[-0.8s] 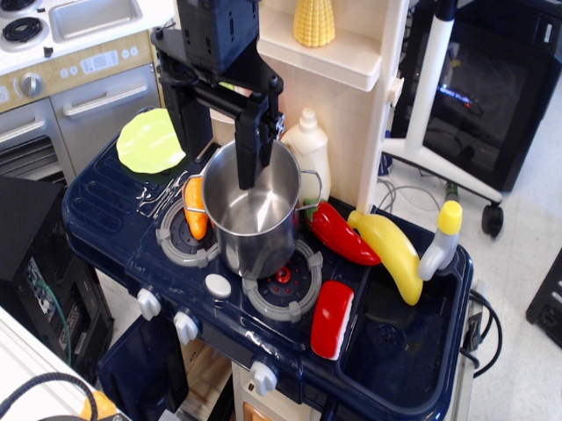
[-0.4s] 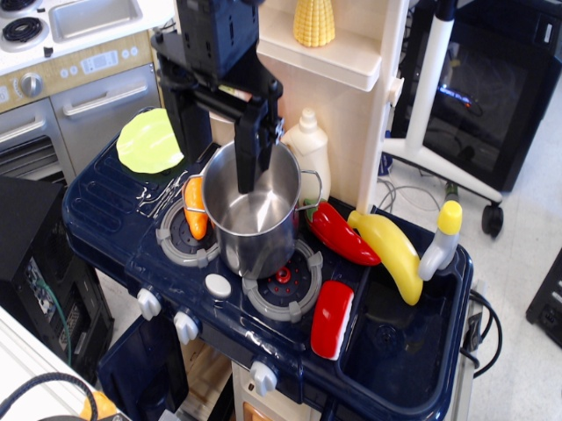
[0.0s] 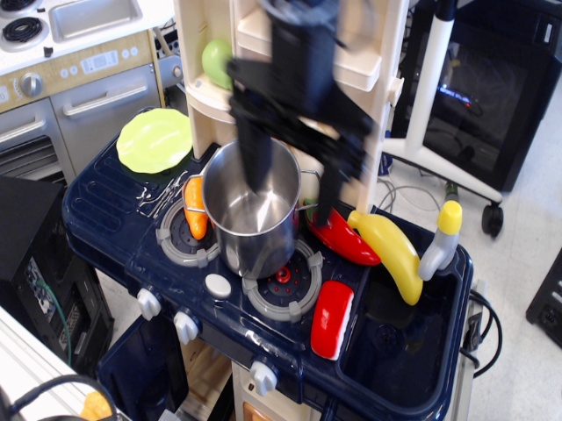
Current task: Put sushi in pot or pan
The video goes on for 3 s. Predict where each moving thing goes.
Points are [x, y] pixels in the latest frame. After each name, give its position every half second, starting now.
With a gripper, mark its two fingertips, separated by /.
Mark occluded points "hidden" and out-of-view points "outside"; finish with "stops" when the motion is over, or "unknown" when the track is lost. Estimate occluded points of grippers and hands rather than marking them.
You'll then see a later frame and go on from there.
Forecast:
red and white sushi: [332, 320] [332, 320] [332, 320] [327, 310] [302, 262] [261, 213] [241, 198]
black robot gripper: [256, 189]/[322, 220] [271, 235]/[334, 264] [287, 280]/[346, 308] [296, 306]/[350, 334] [278, 259]/[325, 283] [242, 210]/[281, 235] [208, 186]/[245, 217]

